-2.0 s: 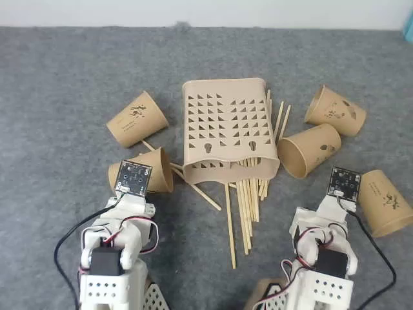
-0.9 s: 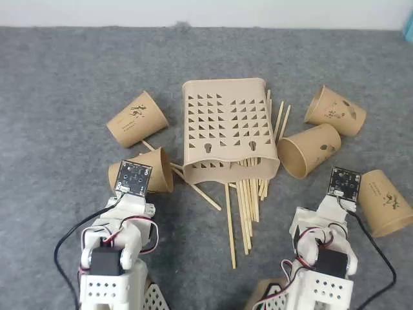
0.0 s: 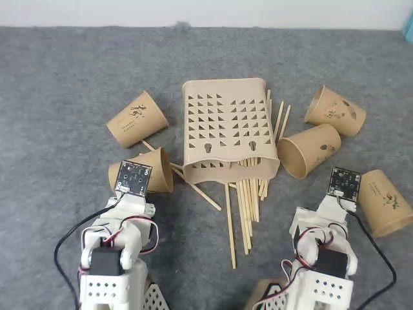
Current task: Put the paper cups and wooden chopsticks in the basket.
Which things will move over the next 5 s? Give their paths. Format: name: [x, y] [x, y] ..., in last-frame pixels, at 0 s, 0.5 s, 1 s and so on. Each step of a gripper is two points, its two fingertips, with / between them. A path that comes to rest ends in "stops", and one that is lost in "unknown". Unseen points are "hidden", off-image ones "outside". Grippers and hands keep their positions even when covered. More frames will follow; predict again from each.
beige plastic basket: [228, 129] [228, 129] [228, 129] [228, 127] [228, 122] [228, 109] [224, 98] [219, 92] [216, 87] stops
brown paper cup: [137, 119] [137, 119] [137, 119] [137, 119] [137, 119] hidden hidden hidden [120, 108] stops
left gripper: [134, 201]/[141, 202] [128, 180]/[142, 183] [152, 169]/[171, 174] [174, 162]/[190, 166] [176, 147]/[187, 149] [173, 111]/[183, 112] [171, 88]/[180, 88] [166, 81]/[178, 81] [157, 77]/[172, 76] [125, 81]/[156, 76] [93, 85]/[141, 77]
right gripper: [325, 208]/[331, 210] [327, 208]/[333, 210] [328, 209]/[334, 211] [328, 209]/[334, 211] [328, 209]/[334, 211] [331, 209]/[337, 212] [332, 210]/[339, 212] [332, 210]/[339, 212] [333, 210]/[339, 213] [336, 211]/[342, 214] [338, 212]/[345, 215]

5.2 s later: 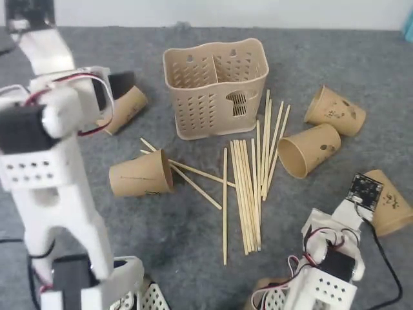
brown paper cup: [120, 108] [120, 108] [120, 108] [106, 123] [80, 152] [59, 184] [57, 198] [57, 201] [55, 198] [51, 192] [84, 98]
left gripper: [81, 87]/[134, 77] [101, 79]/[149, 71] [118, 78]/[159, 69] [106, 98]/[133, 91] [76, 129]/[86, 128] [47, 165]/[57, 163] [33, 184]/[46, 181] [35, 189]/[58, 188] [55, 192]/[78, 197] [49, 179]/[59, 180] [72, 131]/[83, 131]

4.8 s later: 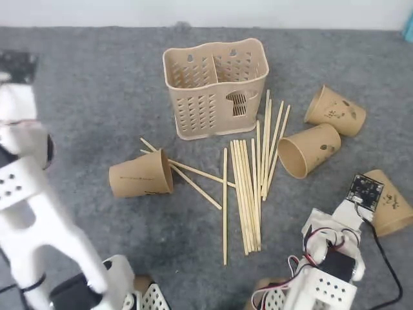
brown paper cup: hidden [104, 86] [192, 36] [227, 39] [230, 47] [221, 44] [239, 71] stops
left gripper: [34, 158]/[44, 158] [129, 92]/[140, 93] [210, 46]/[220, 48] [244, 58]/[253, 60] [246, 68]/[255, 71] [236, 63]/[246, 67] [232, 59]/[270, 66] [197, 36]/[254, 41] [166, 98]/[216, 105] [136, 161]/[179, 169] [141, 181]/[166, 189]

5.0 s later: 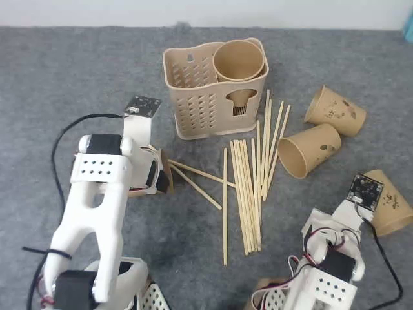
brown paper cup: [143, 174] [143, 174] [143, 174] [143, 174] [143, 174] [117, 172] [84, 171] [49, 172] [47, 158] [67, 136] [129, 95]
left gripper: [141, 181]/[166, 189] [143, 169]/[156, 174] [153, 165]/[171, 173] [153, 165]/[181, 176] [153, 169]/[171, 175] [128, 166]/[139, 168] [88, 167]/[96, 166] [43, 170]/[51, 167] [36, 158]/[44, 154] [55, 135]/[64, 131] [112, 99]/[120, 94]

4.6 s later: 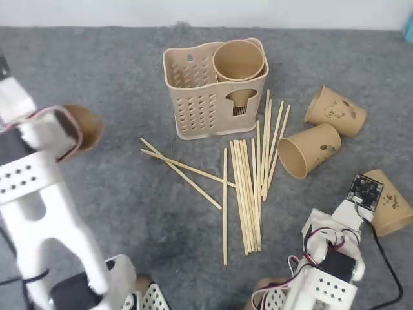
brown paper cup: [239, 71] [239, 71] [239, 71] [237, 64] [237, 62] [239, 72] stops
brown paper cup: [71, 132] [143, 86] [216, 41] [245, 27] [246, 39] [250, 57] [249, 57] [247, 57] [241, 53] [234, 48] [250, 53]
left gripper: [59, 130]/[68, 126] [125, 91]/[133, 86] [191, 52]/[198, 47] [221, 42]/[229, 37] [226, 51]/[238, 44] [227, 61]/[250, 46] [228, 66]/[244, 56] [229, 71]/[238, 66] [220, 65]/[228, 62] [208, 57]/[216, 53] [225, 61]/[234, 57]

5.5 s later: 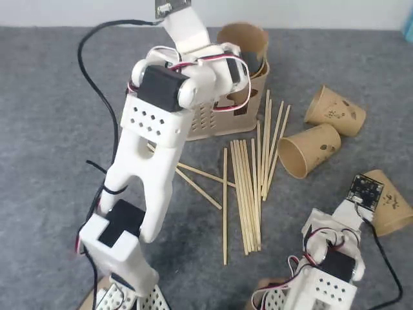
brown paper cup: [241, 53] [239, 65] stops
brown paper cup: [385, 203] [385, 203] [385, 203] [385, 203] [385, 203] [385, 203] [385, 203] [385, 203] [385, 203] [388, 201] [392, 197]
left gripper: [227, 68]/[259, 61] [158, 48]/[204, 27] [127, 112]/[165, 93] [97, 176]/[126, 158] [105, 186]/[130, 176] stops
right gripper: [339, 212]/[346, 215] [340, 214]/[347, 218] [361, 220]/[368, 224] [382, 225]/[388, 231] [401, 227]/[408, 236] [407, 229]/[412, 241] [400, 232]/[407, 245] [391, 226]/[402, 240] [383, 217]/[397, 232] [386, 218]/[398, 230] [392, 215]/[401, 223]

